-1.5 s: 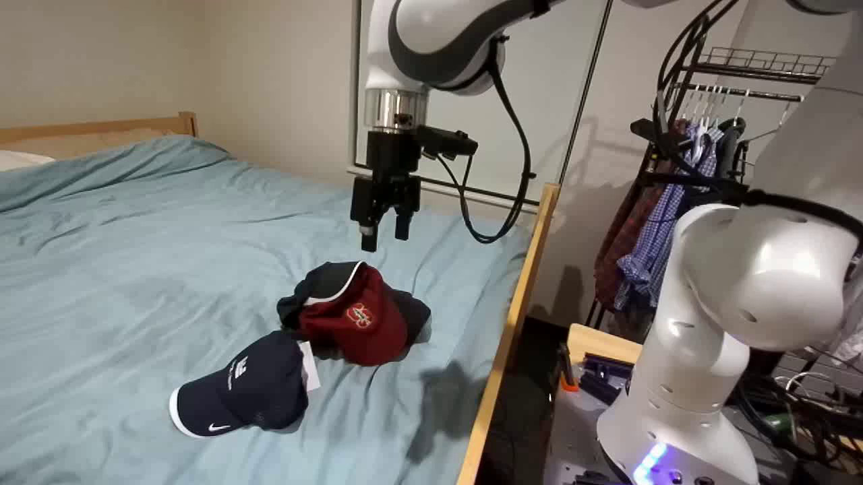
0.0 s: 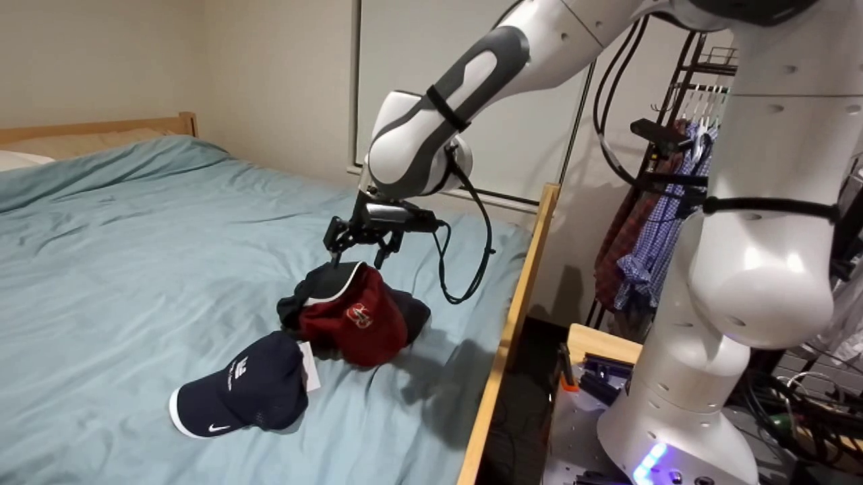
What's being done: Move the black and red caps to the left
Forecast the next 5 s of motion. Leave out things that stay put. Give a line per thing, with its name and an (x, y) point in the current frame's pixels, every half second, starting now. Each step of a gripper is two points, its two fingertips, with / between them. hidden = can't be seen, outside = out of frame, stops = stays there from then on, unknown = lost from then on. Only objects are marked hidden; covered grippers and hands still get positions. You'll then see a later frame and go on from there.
black cap with white trim: (320, 296) (318, 298) (316, 299) (316, 299) (316, 299) (316, 299) (315, 299) (312, 300) (306, 302) stops
gripper: (376, 267)/(336, 267) (372, 264)/(333, 261) (357, 266)/(317, 256) (342, 274)/(301, 260) (352, 268)/(311, 257) (358, 277)/(315, 267) (367, 284)/(326, 276) (354, 281)/(314, 272) (338, 280)/(316, 275) (332, 279)/(319, 277) (339, 277)/(308, 271)

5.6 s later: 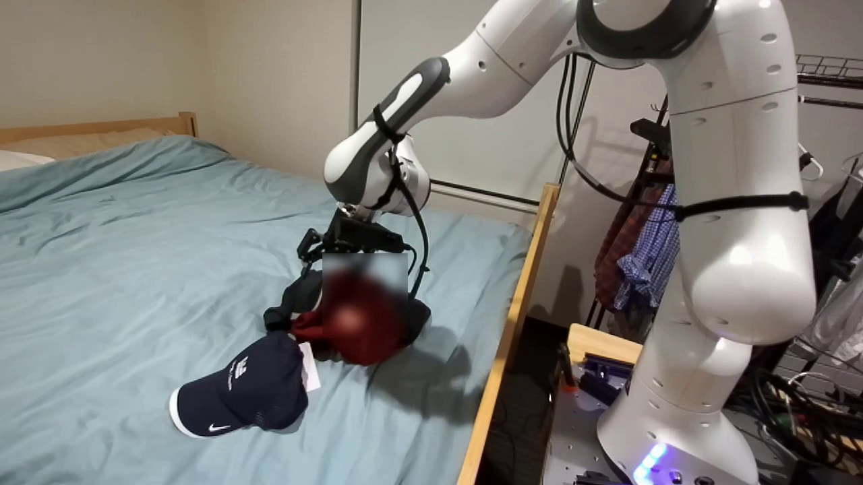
dark red cap: (348, 319) (349, 320) (345, 318) (327, 307) (272, 300) (254, 338) (291, 368) stops
black cap with white trim: (302, 304) (301, 305) (299, 304) (285, 297) (227, 285) (193, 324) (225, 374) stops
gripper: (343, 283)/(305, 276) (347, 287)/(315, 286) (333, 285)/(319, 285) (303, 256)/(299, 256) (249, 241)/(245, 242) (233, 267)/(229, 268) (278, 310)/(275, 311) (285, 310)/(274, 315) (300, 257)/(271, 267) (386, 229)/(356, 244) (387, 239)/(354, 251)

